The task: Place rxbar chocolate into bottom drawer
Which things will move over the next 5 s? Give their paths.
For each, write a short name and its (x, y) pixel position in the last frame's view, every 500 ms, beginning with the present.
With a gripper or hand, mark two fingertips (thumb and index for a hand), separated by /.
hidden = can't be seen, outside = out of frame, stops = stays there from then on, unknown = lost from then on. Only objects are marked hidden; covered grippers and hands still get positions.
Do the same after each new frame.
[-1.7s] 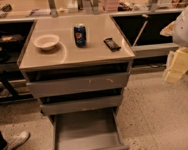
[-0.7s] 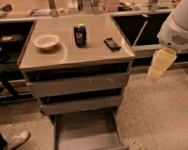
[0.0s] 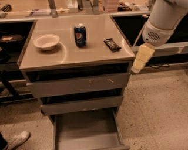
robot gripper with yellow fingers: (135, 71)/(153, 36) (128, 67)/(147, 35) (121, 62)/(142, 35) (107, 50)/(125, 31) (105, 50)/(123, 33) (102, 48)/(120, 35) (102, 49)/(120, 38) (103, 51)/(122, 42) (105, 54)/(123, 47) (105, 53)/(121, 46) (106, 51)/(117, 46)
human hand: outside outside outside outside outside (1, 98)/(0, 101) (5, 100)/(1, 102) (8, 104)/(2, 103) (8, 110)/(2, 107) (4, 114)/(0, 113) outside

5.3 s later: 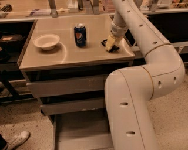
black rxbar chocolate bar: (110, 46) (110, 46) (113, 45) (117, 43) (121, 41) (122, 44) (123, 54) (123, 63) (123, 67) (120, 87) (117, 99)
robot gripper with yellow fingers: (108, 50)/(114, 45) (108, 50)/(113, 45) (110, 49)/(116, 44) (115, 47)/(120, 42) (119, 45)/(124, 41) (121, 48)/(126, 43) (121, 57)/(126, 53) (120, 66)/(126, 62) (120, 69)/(125, 66) (117, 89)/(122, 87) (114, 100)/(119, 98)

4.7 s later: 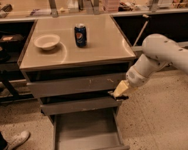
black rxbar chocolate bar: (118, 95) (117, 100) (114, 112) (111, 122) (110, 124) (104, 126) (102, 127) (100, 128) (97, 129) (94, 131) (91, 133)
robot gripper with yellow fingers: (115, 97)/(120, 95) (114, 102)/(119, 100) (111, 112)/(116, 112) (107, 122)/(112, 122) (107, 123)/(112, 124) (102, 124)/(106, 127) (100, 124)/(104, 128) (99, 125)/(102, 129) (95, 126)/(99, 130) (92, 128)/(96, 132) (89, 130)/(93, 134)

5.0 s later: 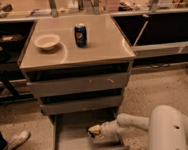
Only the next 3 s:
black rxbar chocolate bar: (91, 133) (89, 131) (88, 132) (87, 132) (87, 133) (88, 135) (88, 139)
robot gripper with yellow fingers: (89, 130)/(93, 134) (87, 128)/(91, 133) (86, 129)/(89, 134) (86, 130)/(89, 135) (85, 131)/(89, 136) (85, 131)/(90, 138) (85, 132)/(94, 141)

